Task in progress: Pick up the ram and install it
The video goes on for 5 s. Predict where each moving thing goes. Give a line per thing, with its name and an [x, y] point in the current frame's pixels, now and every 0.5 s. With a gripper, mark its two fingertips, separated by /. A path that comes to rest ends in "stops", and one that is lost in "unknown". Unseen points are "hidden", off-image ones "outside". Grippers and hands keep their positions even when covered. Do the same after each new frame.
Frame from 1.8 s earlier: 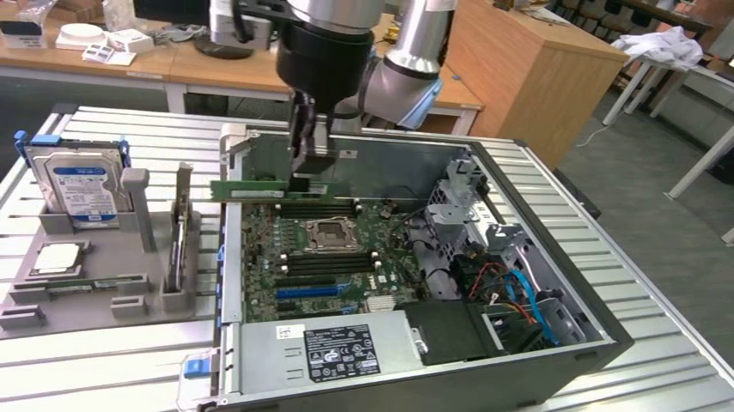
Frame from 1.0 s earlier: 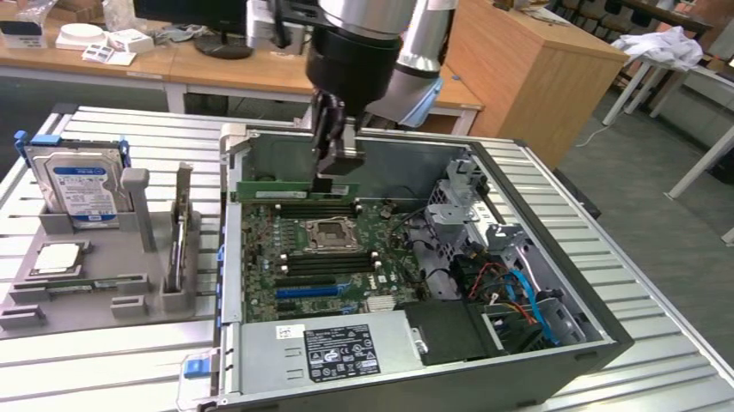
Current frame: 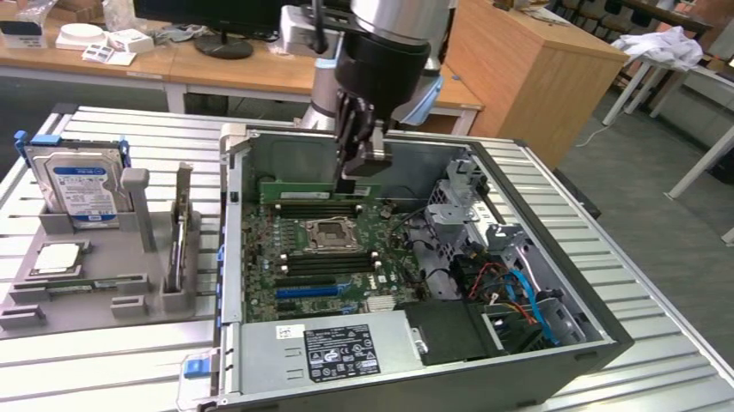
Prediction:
green RAM stick: [319, 191] [330, 192] [342, 192] [353, 193] [362, 193] [368, 193] [368, 191] [366, 188] [364, 183] [362, 179] [360, 176]
gripper: [341, 188]/[341, 190] [352, 189]/[352, 190] [362, 189]/[363, 190] [373, 190]/[373, 191] [383, 190]/[384, 191] [388, 190]/[388, 191] [387, 189]/[388, 190] [385, 184]/[385, 185] [383, 180]/[383, 181] [380, 175]/[381, 176] [378, 172]/[379, 173]

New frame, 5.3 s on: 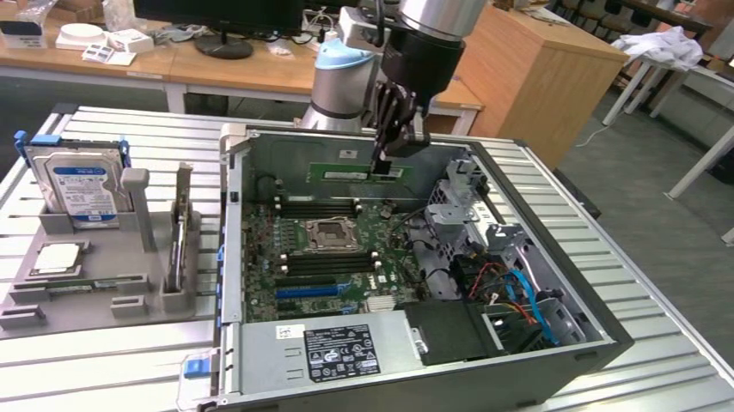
green RAM stick: [359, 174] [357, 171] [357, 170] [357, 171] [355, 175] [354, 180] [353, 185] [351, 190] [350, 196] [348, 201] [347, 203]
gripper: [377, 170]/[378, 171] [375, 167]/[375, 168] [374, 166]/[374, 167] [374, 167]/[374, 168] [373, 171]/[373, 172] [371, 176]/[371, 177] [369, 182]/[369, 183] [367, 187]/[368, 188] [366, 192]/[366, 193] [364, 197]/[364, 198] [362, 202]/[363, 203]

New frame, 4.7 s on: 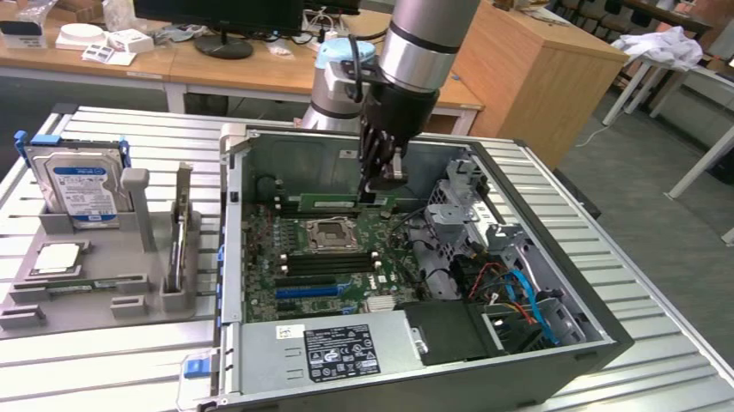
green RAM stick: [347, 203] [347, 204] [346, 205] [346, 206] [345, 208] [345, 210] [345, 212] [345, 216] [344, 220] [343, 225] [343, 229]
gripper: [363, 199]/[364, 200] [362, 203]/[362, 204] [362, 204]/[362, 204] [362, 204]/[362, 204] [362, 204]/[362, 205] [363, 208]/[363, 209] [363, 209]/[364, 210] [362, 213]/[363, 214] [361, 218]/[361, 219] [360, 222]/[360, 223] [359, 226]/[359, 227]

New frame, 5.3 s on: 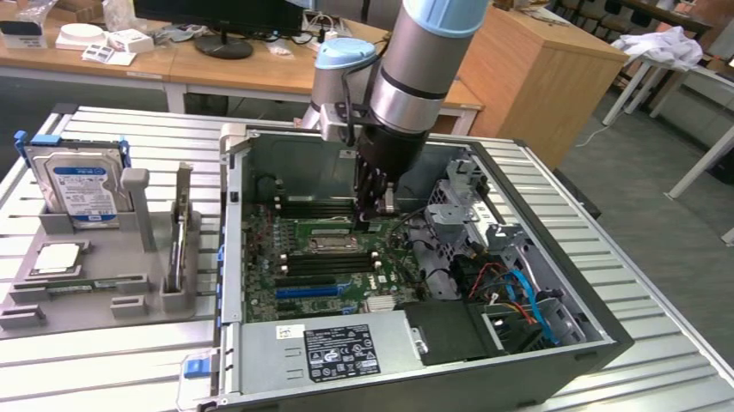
green RAM stick: [343, 230] [343, 230] [343, 232] [342, 237] [341, 241] [341, 241] [339, 242] [338, 243] stops
gripper: [359, 226]/[359, 227] [359, 227]/[359, 228] [358, 228]/[358, 229] [357, 233]/[357, 234] [355, 237]/[356, 238] [355, 239]/[355, 240] [353, 239]/[354, 240] [353, 239]/[353, 240] [353, 239]/[353, 240] stops

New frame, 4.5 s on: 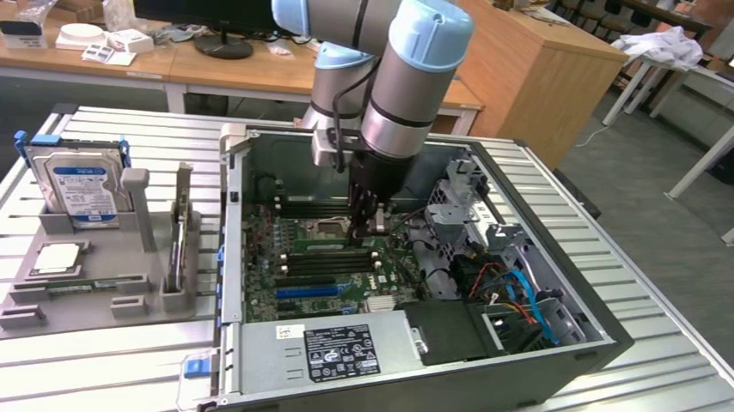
green RAM stick: [338, 246] [337, 248] [336, 251] [336, 253] [336, 255] [335, 256] stops
gripper: [353, 242]/[353, 242] [352, 245]/[352, 246] [351, 246]/[352, 247] [351, 249]/[351, 250] [350, 250]/[350, 251] [351, 252]/[351, 253] stops

